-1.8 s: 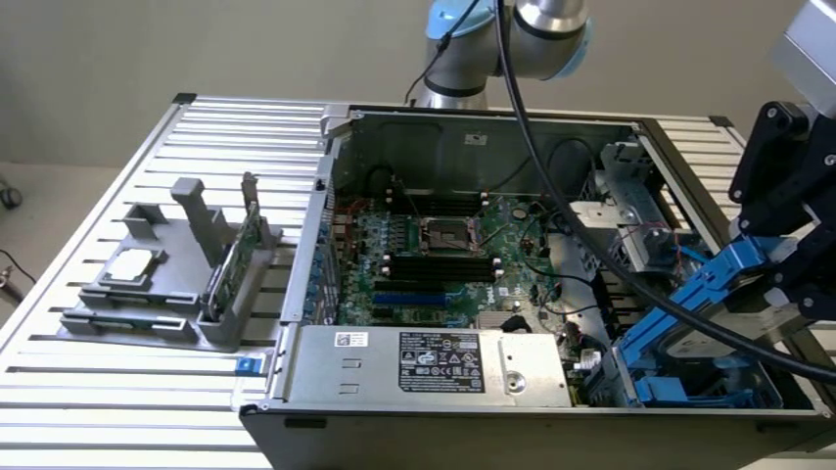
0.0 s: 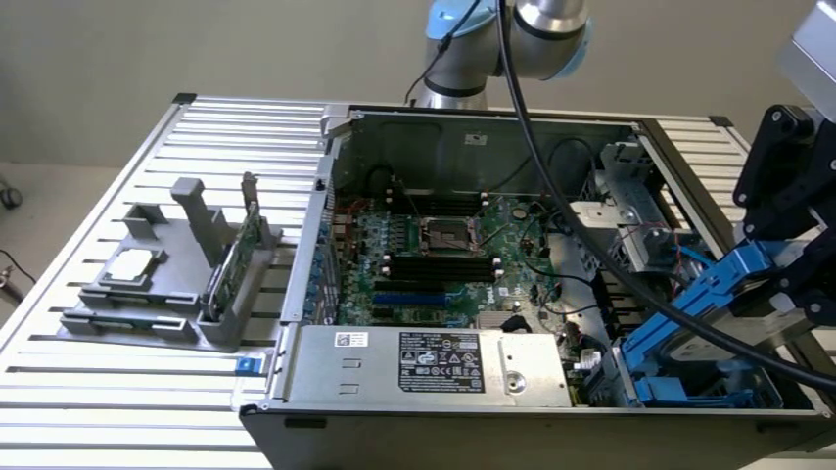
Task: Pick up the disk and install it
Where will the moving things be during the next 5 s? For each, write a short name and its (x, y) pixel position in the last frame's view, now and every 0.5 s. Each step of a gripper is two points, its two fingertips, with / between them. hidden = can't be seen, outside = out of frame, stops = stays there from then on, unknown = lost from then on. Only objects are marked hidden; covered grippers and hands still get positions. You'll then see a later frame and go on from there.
hard disk in blue caddy: (713, 320) (710, 322) (708, 325) (704, 327) (700, 332) (697, 334) (696, 334) (696, 334) (687, 346) (684, 356) (684, 363)
gripper: (724, 286)/(741, 319) (721, 289)/(738, 321) (719, 291)/(736, 323) (716, 294)/(732, 326) (711, 299)/(727, 331) (708, 301)/(724, 333) (708, 301)/(724, 333) (708, 301)/(724, 333) (707, 298)/(726, 336) stops

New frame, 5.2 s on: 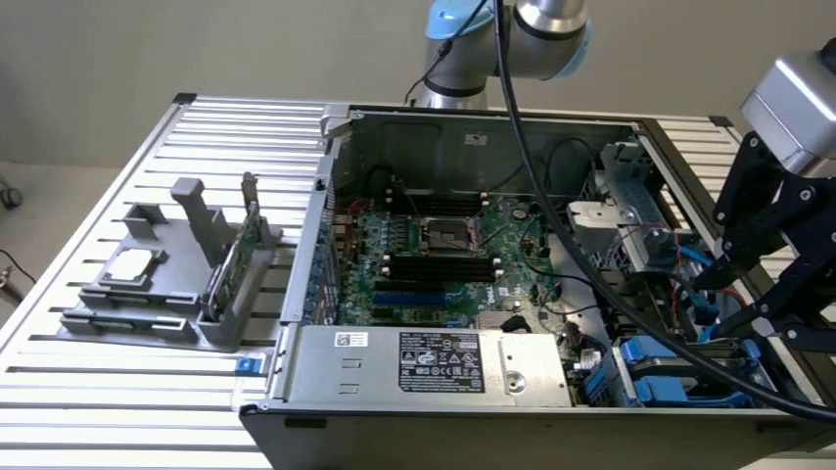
gripper: (705, 296)/(727, 340) (712, 296)/(734, 340) (727, 297)/(750, 340) (729, 312)/(740, 333) (721, 317)/(732, 337) (712, 316)/(721, 336) (707, 314)/(716, 333) (704, 314)/(713, 332) (698, 319)/(706, 337) (692, 325)/(700, 343) (686, 330)/(694, 348)

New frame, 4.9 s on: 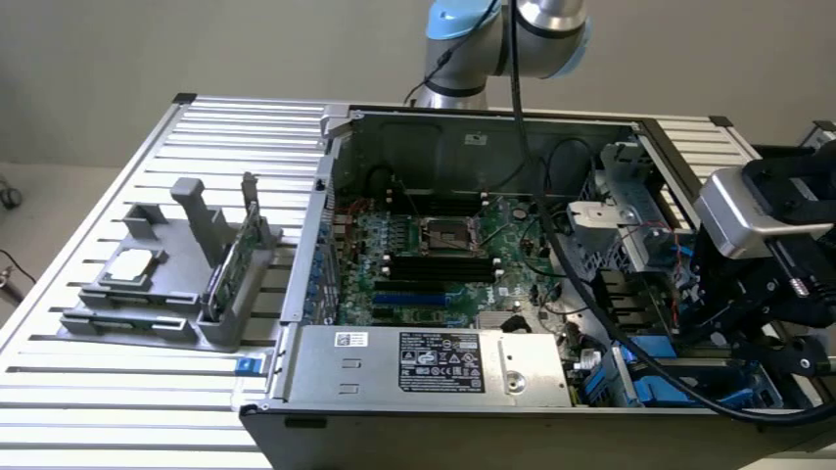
gripper: (687, 329)/(695, 347) (683, 334)/(691, 351) (682, 335)/(690, 352) (680, 337)/(687, 354) (679, 338)/(686, 355) (678, 339)/(686, 356) (683, 334)/(691, 352) (695, 321)/(704, 339) (703, 306)/(712, 325) (686, 305)/(695, 323) (682, 305)/(691, 323)

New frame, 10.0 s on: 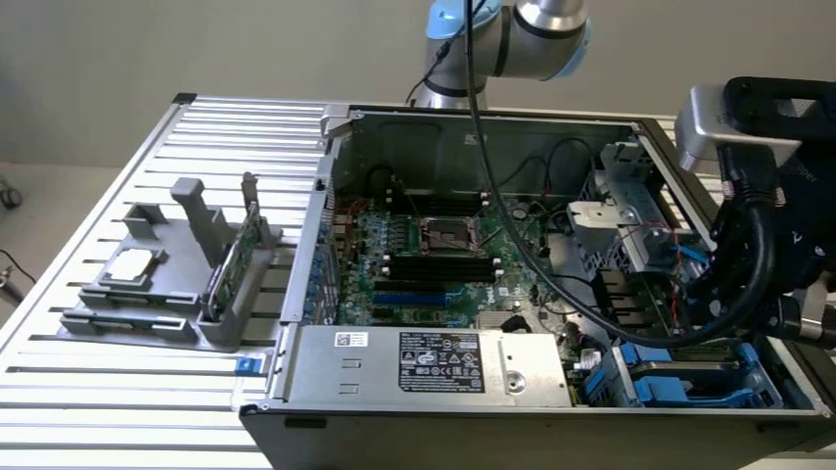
gripper: (698, 305)/(700, 323) (701, 305)/(702, 323) (705, 307)/(704, 324) (709, 309)/(706, 325) (713, 311)/(708, 327) (715, 313)/(709, 328) (714, 313)/(708, 328) (723, 314)/(717, 329) stops

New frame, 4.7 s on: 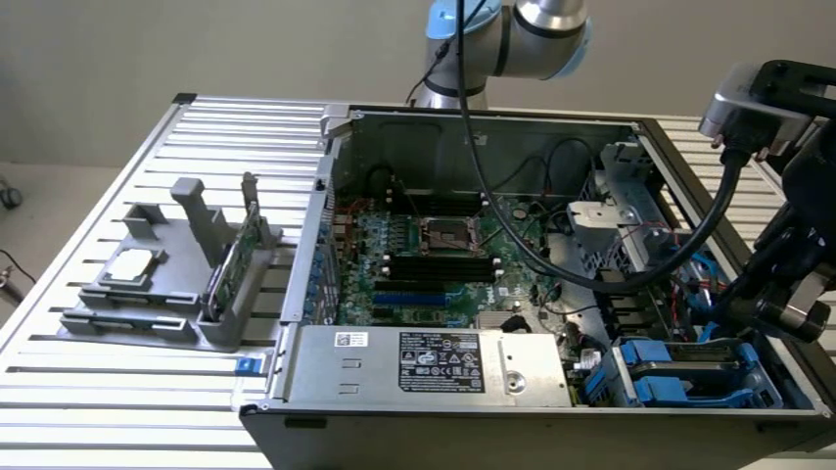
gripper: (728, 314)/(722, 329) (728, 314)/(722, 329) (728, 314)/(722, 329) (728, 314)/(722, 329) (730, 315)/(723, 329) (735, 317)/(725, 331) (738, 320)/(727, 332) (741, 322)/(729, 333) (744, 325)/(730, 335) stops

